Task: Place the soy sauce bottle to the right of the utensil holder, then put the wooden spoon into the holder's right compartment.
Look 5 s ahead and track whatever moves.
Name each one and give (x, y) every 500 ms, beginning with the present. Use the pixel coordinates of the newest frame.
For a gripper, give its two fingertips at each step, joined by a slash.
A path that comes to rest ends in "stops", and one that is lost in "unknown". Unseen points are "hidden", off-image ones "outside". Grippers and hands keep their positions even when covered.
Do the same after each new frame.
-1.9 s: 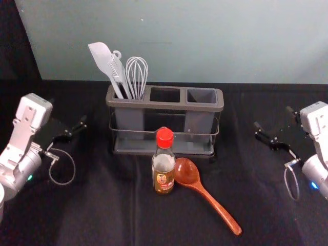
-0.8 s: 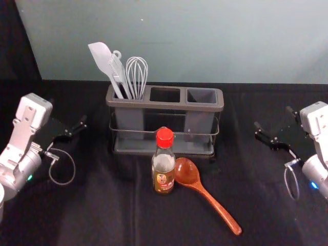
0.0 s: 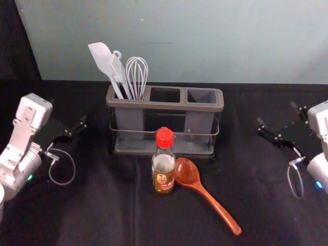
robot's right gripper: (259, 121)/(290, 106) (264, 122)/(296, 105) (247, 145)/(273, 123) (202, 171)/(220, 141) (178, 173)/(194, 142) (164, 161)/(180, 132) (152, 157)/(168, 128) (148, 154)/(165, 126) (149, 151)/(163, 127) (153, 145)/(160, 133) (155, 142)/(162, 130)

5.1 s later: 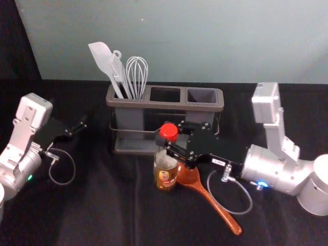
soy sauce bottle with red cap: (167, 159) (201, 154) (254, 141) (269, 124) (258, 118) (251, 118) (247, 117) (244, 116) (244, 118) (244, 119) (243, 120)
robot's right gripper: (158, 140)/(165, 128) (194, 134)/(202, 122) (250, 122)/(260, 111) (267, 102)/(277, 94) (256, 97)/(266, 89) (249, 97)/(258, 89) (244, 96)/(254, 88) (241, 96)/(250, 89) (241, 97)/(250, 90) (241, 99)/(251, 92) (240, 101)/(249, 94)

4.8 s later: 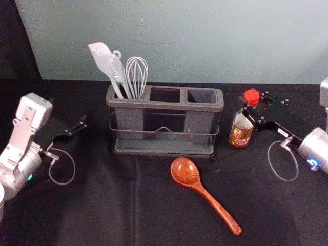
robot's right gripper: (240, 100)/(250, 93) (240, 101)/(249, 94) (240, 101)/(250, 94) (236, 103)/(253, 90) (233, 106)/(258, 87) (241, 91)/(268, 72) (244, 86)/(272, 63) (228, 97)/(254, 71) (184, 132)/(206, 102) (171, 155)/(194, 133) (174, 175)/(198, 156)

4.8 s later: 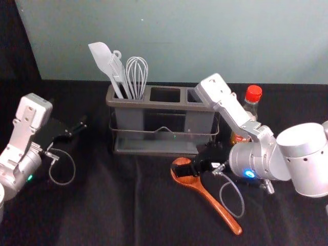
wooden spoon: (201, 190) (201, 190) (201, 190) (201, 190) (201, 190) (201, 190) (201, 190) (201, 190) (200, 188) (192, 173) (190, 140)
robot's right gripper: (174, 169)/(198, 149) (174, 179)/(198, 161) (172, 180)/(197, 163) (171, 179)/(195, 162) (170, 179)/(194, 163) (170, 179)/(193, 163) (170, 179)/(193, 163) (172, 178)/(191, 164) (172, 178)/(191, 164) (161, 162)/(180, 146) (160, 131)/(181, 112)

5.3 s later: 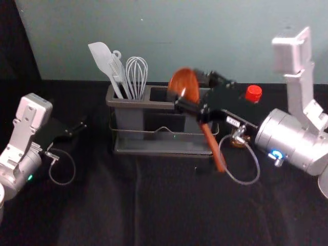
wooden spoon: (195, 111) (191, 74) (188, 36) (189, 41) (190, 45) (192, 52) (197, 66) (201, 84) (200, 92) (198, 94) (195, 96)
robot's right gripper: (169, 96)/(193, 76) (173, 38)/(202, 22) (163, 14)/outside (162, 10)/outside (163, 21)/(190, 8) (169, 28)/(196, 15) (179, 42)/(206, 29) (185, 61)/(211, 49) (185, 75)/(210, 64) (184, 79)/(209, 68) (184, 79)/(208, 68)

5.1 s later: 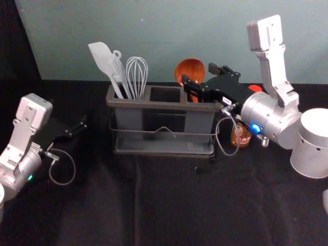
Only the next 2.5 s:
robot's right gripper: (184, 79)/(209, 68) (181, 81)/(211, 67) (185, 80)/(216, 66) (212, 96)/(248, 84) (235, 122)/(272, 113) (226, 138)/(260, 130)

